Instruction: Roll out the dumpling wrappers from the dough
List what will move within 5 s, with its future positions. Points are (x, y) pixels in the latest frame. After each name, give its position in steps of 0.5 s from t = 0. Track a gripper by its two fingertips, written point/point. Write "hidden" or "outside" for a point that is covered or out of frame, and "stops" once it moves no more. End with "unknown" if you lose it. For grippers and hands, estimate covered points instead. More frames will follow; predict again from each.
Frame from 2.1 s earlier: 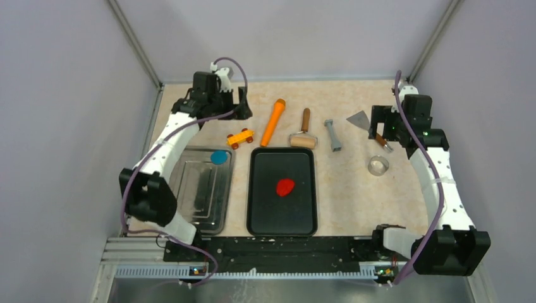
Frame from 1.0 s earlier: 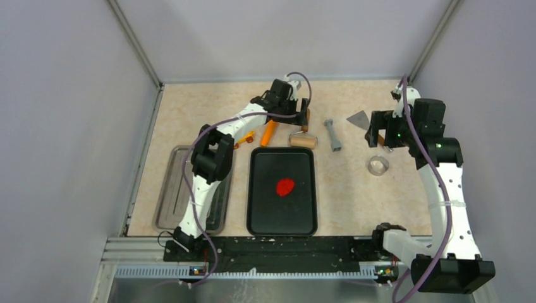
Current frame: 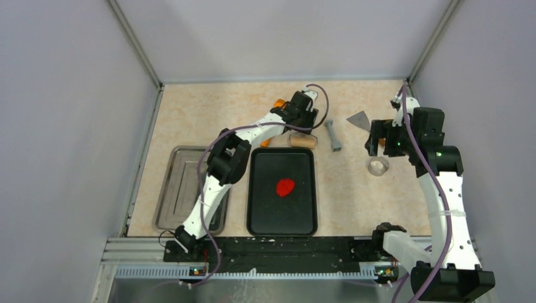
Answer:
wooden dough roller: (304, 133) (303, 132) (301, 120) (288, 149) (256, 181) (234, 192) (228, 186) (228, 183) (233, 180) (251, 175) (277, 168)
black tray: (282, 192) (281, 192) (281, 192) (281, 192) (281, 192) (282, 191) (283, 188) (287, 184) (290, 179) stops
red dough: (285, 187) (285, 187) (285, 187) (285, 187) (285, 187) (285, 187) (285, 183) (288, 179) (291, 175) stops
robot's left gripper: (300, 126)/(310, 130) (305, 128)/(307, 129) (304, 115)/(308, 119) (299, 137)/(301, 143) (257, 179)/(260, 185) (236, 184)/(238, 190) (228, 176)/(231, 182) (230, 174)/(233, 180) (233, 172)/(236, 178) (253, 167)/(255, 173) (285, 166)/(285, 173)
robot's right gripper: (367, 144)/(394, 143) (367, 144)/(394, 142) (360, 127)/(383, 123) (341, 120)/(355, 119) (320, 149)/(320, 148) (296, 152)/(296, 151) (295, 149)/(295, 149) (302, 141)/(303, 141) (315, 143)/(316, 142) (295, 125)/(310, 122) (304, 144)/(319, 141)

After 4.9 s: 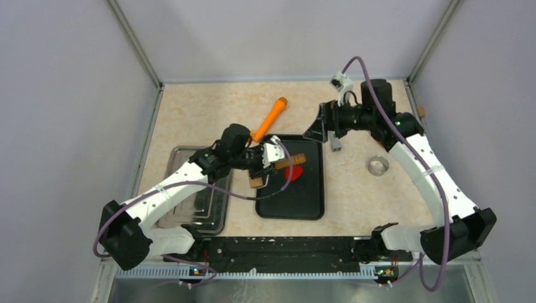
wooden dough roller: (273, 169) (288, 167) (295, 167) (300, 167) (305, 170) (310, 171) (309, 170) (310, 168) (308, 168) (306, 167) (298, 168)
robot's left gripper: (276, 164)/(277, 171) (296, 159)/(297, 166) (301, 161)/(302, 168) (305, 162)/(306, 168) (310, 166)/(312, 172) (314, 166)/(315, 171) (313, 165)/(315, 171) (313, 163)/(314, 168) (311, 163)/(313, 168) (308, 161)/(310, 166) (301, 162)/(303, 168)
robot's right gripper: (304, 134)/(320, 127) (304, 155)/(313, 155) (305, 156)/(313, 157) (311, 160)/(316, 160) (316, 160)/(323, 161) (317, 162)/(324, 163) (318, 163)/(323, 163) (317, 158)/(321, 158) (316, 158)/(321, 159) (313, 157)/(318, 157) (306, 158)/(310, 158)

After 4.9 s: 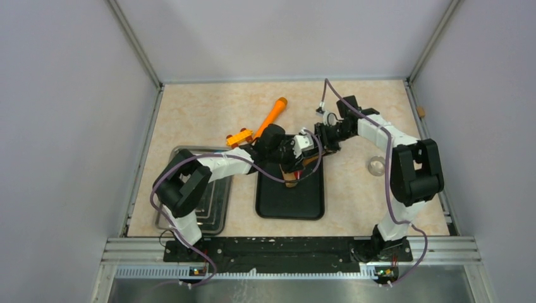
wooden dough roller: (300, 167) (291, 170) (301, 164) (310, 165) (317, 164) (311, 165) (305, 167) (296, 169) (288, 170) (305, 163) (300, 164)
robot's left gripper: (302, 162)/(304, 167) (291, 164)/(293, 169) (303, 157)/(306, 162) (313, 162)/(315, 167) (323, 159)/(325, 164) (316, 155)/(318, 160) (306, 162)/(309, 167) (298, 166)/(301, 171) (289, 167)/(292, 172) (305, 158)/(307, 163) (303, 158)/(305, 163)
robot's right gripper: (307, 157)/(312, 158) (296, 157)/(301, 158) (307, 150)/(312, 150) (315, 154)/(320, 154) (324, 152)/(330, 152) (318, 148)/(322, 147) (307, 154)/(312, 153) (300, 159)/(304, 157) (292, 159)/(296, 157) (307, 150)/(311, 148) (304, 151)/(309, 149)

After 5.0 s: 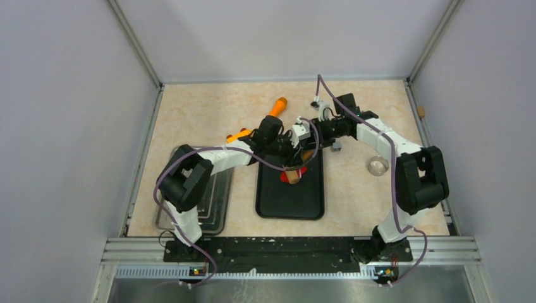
wooden dough roller: (300, 164) (291, 167) (297, 167) (303, 167) (304, 168) (296, 171) (296, 167) (306, 165) (316, 161) (316, 163) (308, 169)
robot's left gripper: (302, 158)/(304, 163) (292, 162)/(294, 166) (308, 157)/(310, 162) (309, 162)/(311, 167) (304, 163)/(306, 169) (296, 169)/(298, 174) (299, 159)/(301, 165) (309, 160)/(311, 165) (321, 157)/(323, 162) (318, 157)/(320, 163) (309, 167)/(311, 172)
robot's right gripper: (303, 151)/(308, 149) (294, 153)/(298, 151) (308, 150)/(312, 147) (310, 155)/(313, 152) (304, 157)/(307, 154) (297, 163)/(301, 160) (300, 152)/(303, 149) (309, 153)/(314, 150) (320, 149)/(326, 147) (316, 150)/(321, 147) (309, 161)/(313, 158)

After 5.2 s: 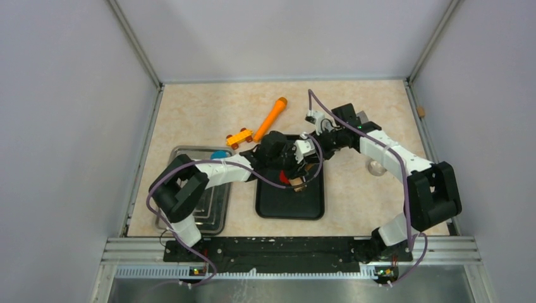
wooden dough roller: (305, 172) (305, 170) (305, 169) (309, 167) (316, 163) (319, 157) (310, 154) (300, 159) (290, 162) (297, 162) (308, 162)
robot's left gripper: (306, 169)/(308, 174) (294, 174)/(296, 179) (301, 166)/(303, 172) (313, 165)/(315, 170) (320, 162)/(321, 167) (326, 150)/(327, 156) (308, 152)/(310, 156) (301, 155)/(303, 159) (289, 160)/(291, 164) (297, 153)/(300, 158) (307, 157)/(311, 161)
robot's right gripper: (305, 163)/(308, 159) (293, 166)/(297, 163) (300, 160)/(304, 157) (312, 157)/(317, 155) (318, 155)/(324, 153) (324, 144)/(329, 143) (307, 143)/(312, 142) (299, 145)/(304, 144) (287, 152)/(292, 151) (293, 144)/(297, 142) (307, 150)/(311, 147)

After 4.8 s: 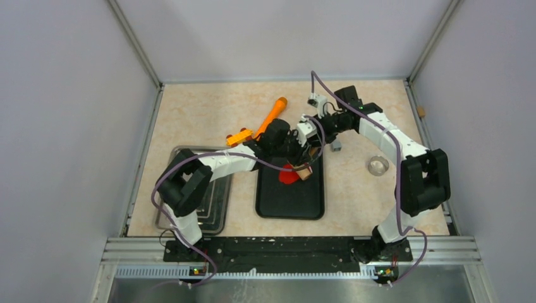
wooden dough roller: (310, 160) (306, 165) (298, 168) (291, 171) (291, 167) (296, 158) (293, 162) (295, 164) (305, 168) (297, 174) (289, 179)
robot's left gripper: (308, 154)/(311, 158) (303, 160)/(307, 164) (297, 164)/(301, 168) (288, 170)/(292, 174) (293, 158)/(296, 162) (296, 155)/(299, 159) (286, 162)/(290, 165) (296, 158)/(299, 162) (306, 165)/(309, 169) (296, 171)/(300, 176) (288, 175)/(290, 180)
robot's right gripper: (306, 147)/(310, 144) (302, 153)/(305, 149) (295, 156)/(298, 152) (287, 161)/(290, 158) (290, 149)/(294, 146) (295, 147)/(299, 145) (285, 153)/(289, 151) (295, 149)/(299, 146) (306, 157)/(310, 154) (296, 163)/(299, 160) (288, 165)/(291, 162)

